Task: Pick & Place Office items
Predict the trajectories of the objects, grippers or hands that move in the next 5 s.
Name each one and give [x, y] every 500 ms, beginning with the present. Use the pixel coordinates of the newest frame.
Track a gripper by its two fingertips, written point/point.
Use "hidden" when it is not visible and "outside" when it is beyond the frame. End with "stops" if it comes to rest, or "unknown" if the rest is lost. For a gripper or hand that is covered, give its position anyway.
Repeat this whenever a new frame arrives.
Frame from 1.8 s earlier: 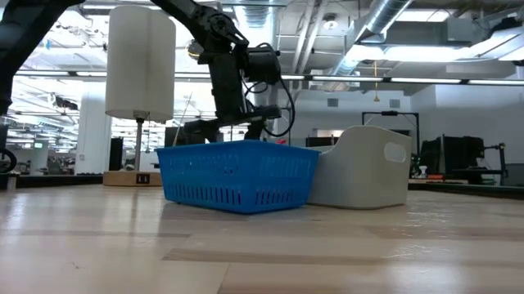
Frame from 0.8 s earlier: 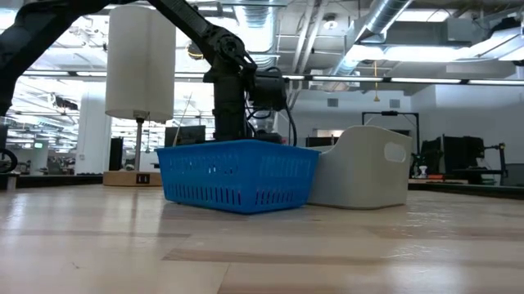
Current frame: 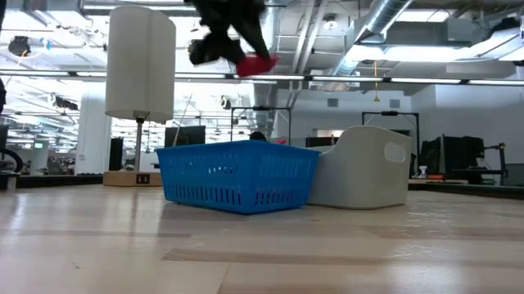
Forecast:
small red box: [256, 65] [347, 87] [345, 112] [292, 118] [254, 112] [256, 126] [261, 124] hidden hidden hidden hidden
robot's left gripper: [256, 74]/[266, 63] [346, 92]/[359, 79] [342, 121]/[354, 111] [287, 114]/[296, 104] [244, 135]/[259, 128] [246, 139]/[264, 131] [253, 137]/[278, 125] [215, 88]/[233, 75] [185, 80]/[192, 47] [210, 49]/[207, 27] [158, 72]/[147, 55]

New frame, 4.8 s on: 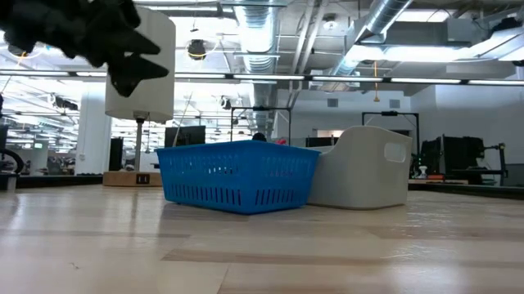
robot's left gripper: [168, 73]/[160, 54] [144, 87]/[127, 73] [127, 105]/[114, 96] [126, 119]/[116, 113] [115, 153]/[111, 143] [115, 153]/[111, 142] [116, 151]/[112, 141] [116, 151]/[112, 141] [116, 151]/[112, 141] [119, 147]/[114, 136] [119, 147]/[114, 136]
robot's right gripper: outside outside outside outside outside outside outside outside/[382, 12] [426, 43]/[412, 56] [428, 72]/[413, 80] [431, 74]/[415, 86]

